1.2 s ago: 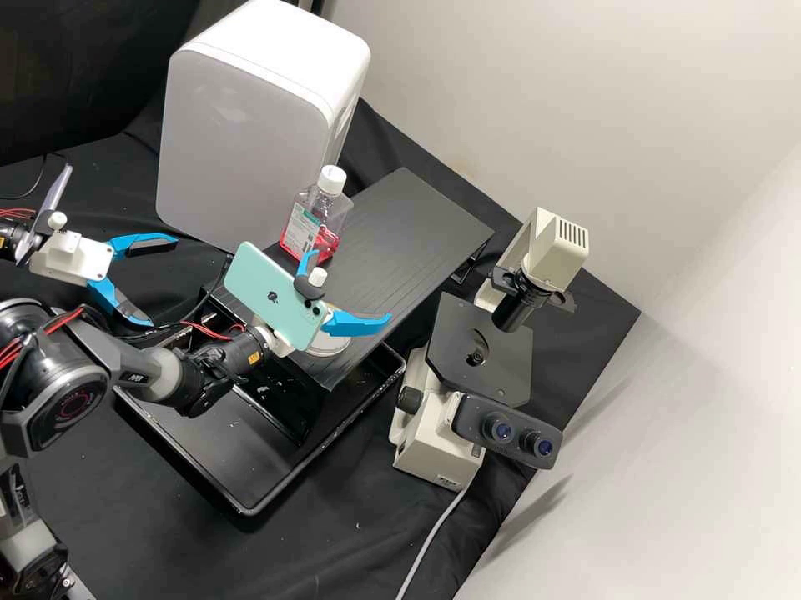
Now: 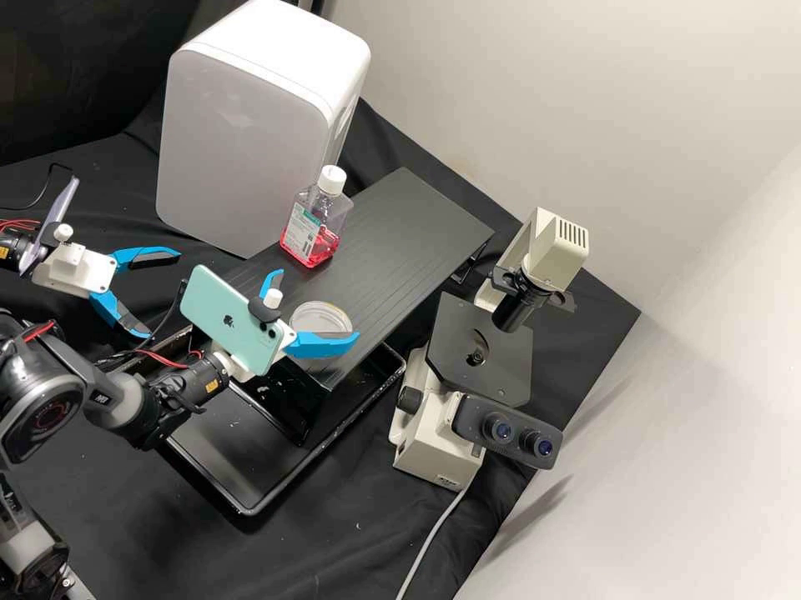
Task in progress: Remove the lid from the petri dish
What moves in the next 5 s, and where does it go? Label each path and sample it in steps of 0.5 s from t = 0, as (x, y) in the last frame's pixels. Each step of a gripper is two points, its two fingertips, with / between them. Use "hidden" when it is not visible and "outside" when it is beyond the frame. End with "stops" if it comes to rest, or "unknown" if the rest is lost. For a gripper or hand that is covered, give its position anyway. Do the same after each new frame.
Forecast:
robot's right gripper: (352, 340)/(277, 276) (354, 362)/(284, 293) (363, 366)/(294, 295) (361, 353)/(302, 292) (358, 348)/(307, 296) (364, 363)/(296, 289) (366, 365)/(298, 291) (365, 358)/(295, 285) (355, 349)/(284, 283) (364, 356)/(295, 286) (352, 344)/(298, 293)

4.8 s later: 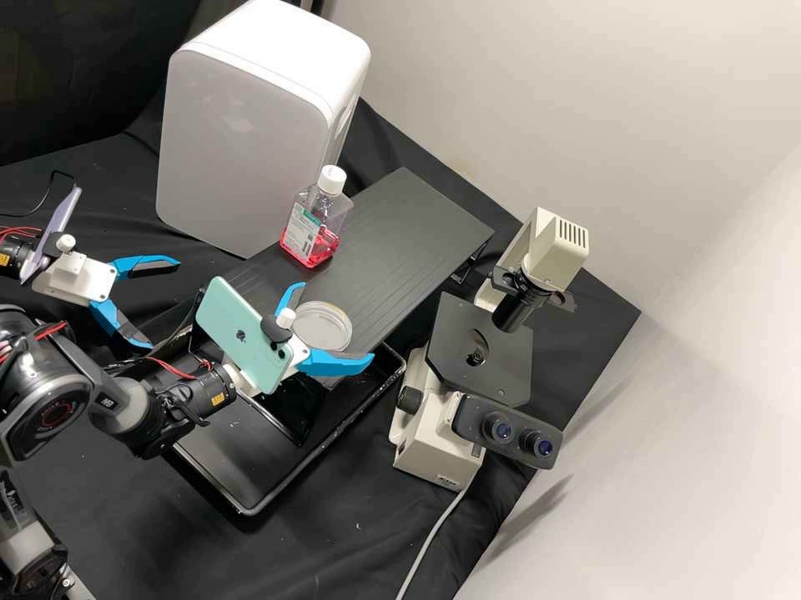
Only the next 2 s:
robot's right gripper: (367, 361)/(299, 288) (354, 348)/(283, 283) (364, 356)/(295, 286) (357, 354)/(287, 287) (354, 345)/(302, 295)

